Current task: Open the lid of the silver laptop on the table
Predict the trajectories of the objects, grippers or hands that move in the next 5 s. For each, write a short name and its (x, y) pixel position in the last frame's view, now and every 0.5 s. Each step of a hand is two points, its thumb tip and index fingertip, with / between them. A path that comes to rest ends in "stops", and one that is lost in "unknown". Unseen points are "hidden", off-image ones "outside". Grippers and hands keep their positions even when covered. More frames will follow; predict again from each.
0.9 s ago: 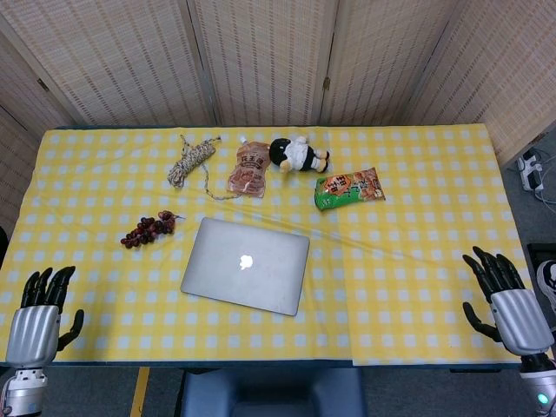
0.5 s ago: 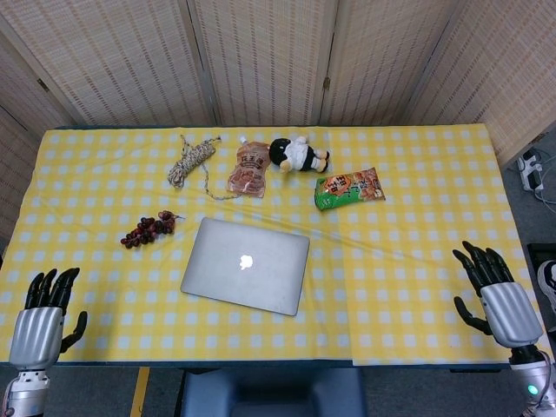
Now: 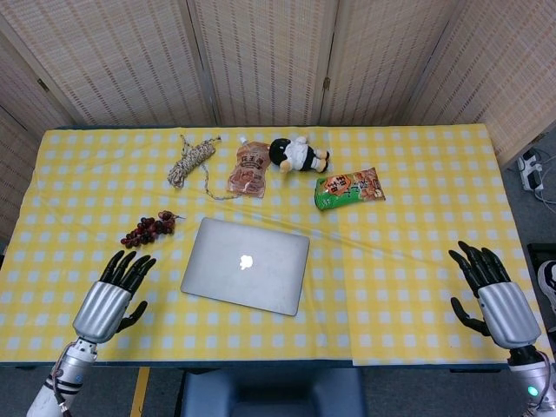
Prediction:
silver laptop: (247, 265) (247, 265) (247, 265) (247, 264) (248, 262) (249, 259) (251, 252) (254, 248) (254, 248) stops
left robot hand: (145, 301)/(156, 259) (204, 307)/(226, 268) (227, 305)/(250, 268) (233, 303)/(254, 265) (234, 299)/(253, 261) (237, 295)/(253, 257) (242, 285)/(255, 247) (248, 273)/(259, 234) (246, 266)/(258, 226) (247, 263)/(260, 224) (248, 259)/(261, 220)
right robot hand: (453, 298)/(449, 251) (451, 301)/(448, 254) (454, 302)/(450, 255) (457, 302)/(454, 255) (458, 303)/(456, 255) (460, 304)/(458, 256) (460, 305)/(458, 258) (412, 330)/(392, 288) (353, 329)/(326, 296) (316, 318)/(289, 288) (308, 317)/(281, 289)

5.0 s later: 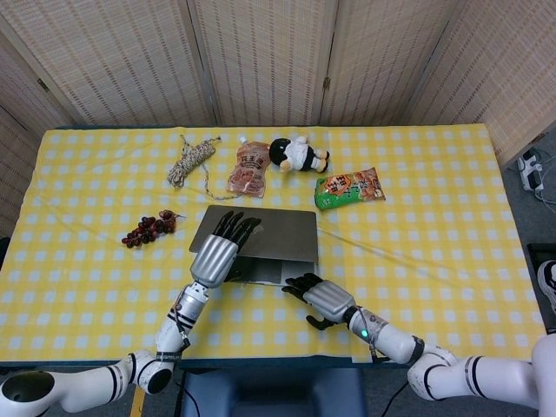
silver laptop: (255, 244) (257, 238) (257, 234) (257, 234) (257, 234) (258, 236) (259, 233) (261, 225) stops
left robot hand: (248, 259)/(261, 220) (248, 254)/(261, 215) (246, 249)/(259, 209) (246, 236)/(258, 194) (250, 221)/(262, 178) (256, 207)/(268, 166) (245, 191)/(257, 151) (224, 175)/(231, 136) (214, 169)/(211, 128) (208, 175)/(207, 136) (174, 196)/(174, 154)
right robot hand: (308, 317)/(281, 289) (305, 316)/(279, 289) (301, 314)/(277, 287) (299, 315)/(274, 287) (299, 315)/(273, 287) (297, 312)/(272, 284) (296, 311)/(271, 283) (296, 311)/(271, 283) (296, 310)/(272, 282) (299, 308)/(274, 279) (314, 301)/(288, 269)

